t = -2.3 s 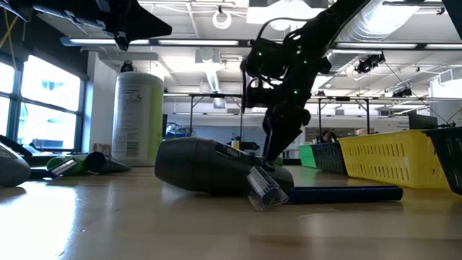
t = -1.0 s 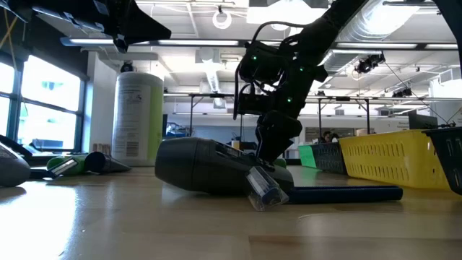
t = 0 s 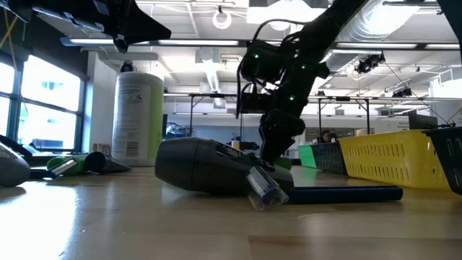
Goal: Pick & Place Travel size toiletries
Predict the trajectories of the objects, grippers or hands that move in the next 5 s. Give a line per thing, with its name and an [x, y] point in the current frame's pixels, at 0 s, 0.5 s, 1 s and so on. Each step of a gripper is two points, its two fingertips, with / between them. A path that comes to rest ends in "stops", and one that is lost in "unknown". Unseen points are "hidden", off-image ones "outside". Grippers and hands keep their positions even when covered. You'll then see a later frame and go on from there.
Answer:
small green bottle: [266, 164] [282, 102] [312, 78] [332, 100] [345, 133] hidden hidden hidden hidden hidden hidden
robot's right gripper: [259, 167]/[258, 166] [275, 100]/[277, 102] [309, 67]/[312, 70] [332, 118]/[338, 120] [338, 144]/[346, 145] [337, 146]/[346, 148] [332, 141]/[340, 143] [318, 108]/[321, 111] [305, 73]/[306, 78] [299, 55]/[299, 61] [296, 46]/[296, 52]

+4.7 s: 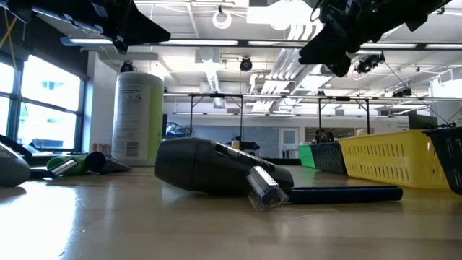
robot's right gripper: [299, 55]/[299, 61] [291, 44]/[291, 50] [282, 40]/[282, 47] [267, 16]/[267, 24] [241, 71]/[244, 75] [225, 113]/[228, 115] [218, 135]/[228, 135] [212, 156]/[224, 154] [209, 166]/[222, 167] [210, 171]/[222, 171] [215, 172]/[218, 172]

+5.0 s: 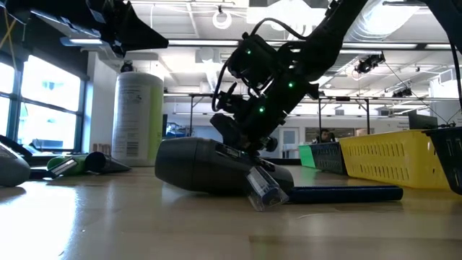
dark blue disposable razor: hidden hidden [219, 111] [243, 91] [286, 59] [320, 47] [348, 61] [368, 82] [382, 101] [396, 121] hidden
robot's right gripper: [215, 172]/[218, 172] [215, 168]/[217, 168] [218, 125]/[219, 126] [255, 93]/[256, 94] [299, 54]/[300, 54] [339, 45]/[340, 46] [368, 52]/[368, 53] [406, 77]/[406, 78] [425, 107]/[425, 109] [434, 117]/[435, 119] [430, 115]/[432, 120]

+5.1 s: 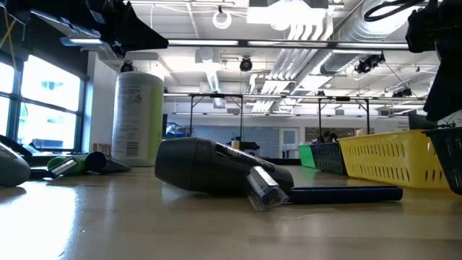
robot's left gripper: [168, 44]/[168, 44] [168, 44]/[168, 44] [167, 47]/[167, 47] [167, 47]/[167, 47] [166, 51]/[166, 51] [166, 51]/[166, 51] [164, 55]/[164, 55] [153, 65]/[153, 64] [127, 65]/[127, 64] [67, 65]/[67, 65] [57, 74]/[50, 71]
robot's right gripper: [425, 113]/[428, 119] [418, 106]/[419, 109] [378, 63]/[378, 63] [353, 54]/[353, 54] [340, 59]/[340, 60] [318, 50]/[318, 50] [302, 42]/[302, 42] [296, 43]/[296, 43] [295, 44]/[295, 44] [293, 37]/[293, 38] [292, 35]/[292, 35]

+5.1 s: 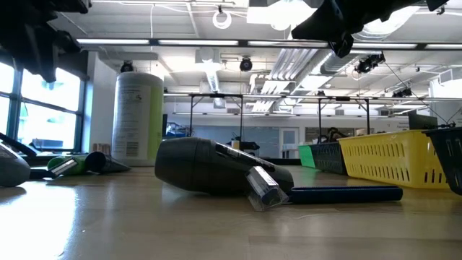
gray toiletry bottle: [6, 166] [6, 166] [6, 166] [6, 166] [6, 166] [12, 166] [17, 165] [42, 151] [113, 108] [198, 38] hidden
robot's left gripper: [53, 81]/[40, 76] [37, 107]/outside [21, 138]/outside outside [6, 163]/outside outside outside [13, 163]/outside [97, 121]/[78, 121] [202, 51]/[201, 45] [253, 5]/outside
robot's right gripper: [292, 35]/[292, 35] [292, 35]/[292, 35] [291, 38]/[291, 38] [289, 44]/[289, 45] [287, 43]/[288, 43] [288, 43]/[288, 43] [288, 43]/[288, 43] [288, 42]/[288, 43] [287, 37]/[287, 37] [315, 10]/[315, 10] outside

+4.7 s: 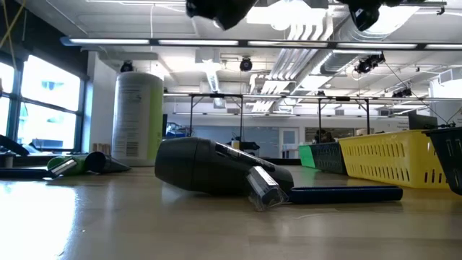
gray toiletry bottle: [230, 9] hidden hidden hidden [271, 1] stops
robot's left gripper: [229, 24]/[233, 17] outside outside outside [277, 4]/outside [276, 5]/outside [275, 6]/outside [276, 6]/outside [276, 5]/outside [276, 5]/outside [273, 9]/outside

